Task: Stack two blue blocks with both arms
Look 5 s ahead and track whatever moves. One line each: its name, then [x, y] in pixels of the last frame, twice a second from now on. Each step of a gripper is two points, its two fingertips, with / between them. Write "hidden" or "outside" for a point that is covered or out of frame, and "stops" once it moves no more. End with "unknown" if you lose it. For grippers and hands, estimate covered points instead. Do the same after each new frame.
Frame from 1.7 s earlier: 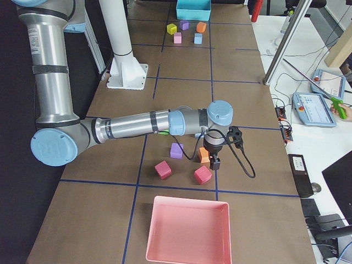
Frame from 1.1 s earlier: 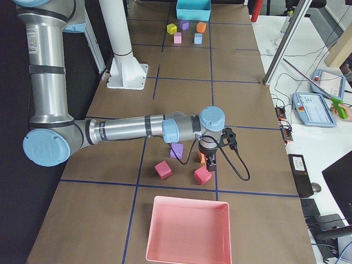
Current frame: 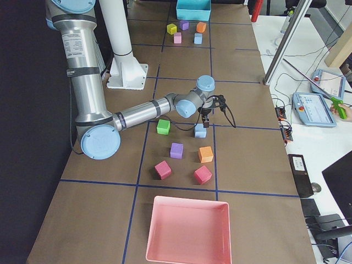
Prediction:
light blue block: [200, 131] [200, 131] [200, 123] [200, 109] [199, 92] [198, 71] [197, 74] [197, 77] [196, 78] [196, 78] hidden
robot's left gripper: outside outside outside outside/[199, 0] outside outside outside/[199, 0] [199, 14]/[196, 18] [198, 24]/[196, 29] [199, 33]/[198, 39] [198, 34]/[198, 40]
robot's right gripper: [203, 114]/[205, 127] [202, 120]/[204, 131] [201, 126]/[203, 137] [202, 115]/[204, 122] [199, 79]/[199, 85] [200, 70]/[199, 76] [200, 74]/[199, 79] [202, 66]/[200, 76] [208, 69]/[206, 81] [208, 81]/[207, 94] [208, 84]/[207, 97]

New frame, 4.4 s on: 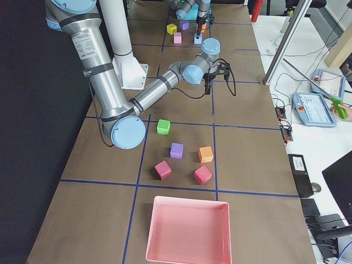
light blue block: [198, 38] [199, 38] [200, 38] [201, 40] [201, 50] [198, 62] [196, 69] stops
robot's left gripper: [199, 33]/[198, 38] [198, 34]/[198, 40] [199, 36]/[198, 40] [204, 38]/[203, 41] [199, 51]/[197, 54] [197, 62]/[196, 66] [198, 66]/[196, 70] stops
robot's right gripper: [209, 80]/[208, 93] [208, 84]/[207, 97] [208, 86]/[207, 99] [208, 100]/[208, 114] [206, 112]/[207, 126] [206, 115]/[206, 129] stops

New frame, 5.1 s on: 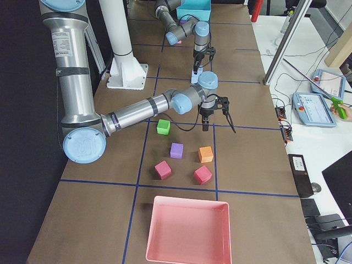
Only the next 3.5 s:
robot's left gripper: [198, 68]/[196, 73] [202, 59]/[199, 67] [212, 30]/[208, 37] [215, 7]/[210, 12] outside/[210, 1] outside outside outside
robot's right gripper: [205, 116]/[205, 130] [205, 116]/[205, 130] [211, 115]/[211, 130] [215, 132]/[218, 149] [215, 151]/[219, 170] [214, 153]/[218, 173] stops

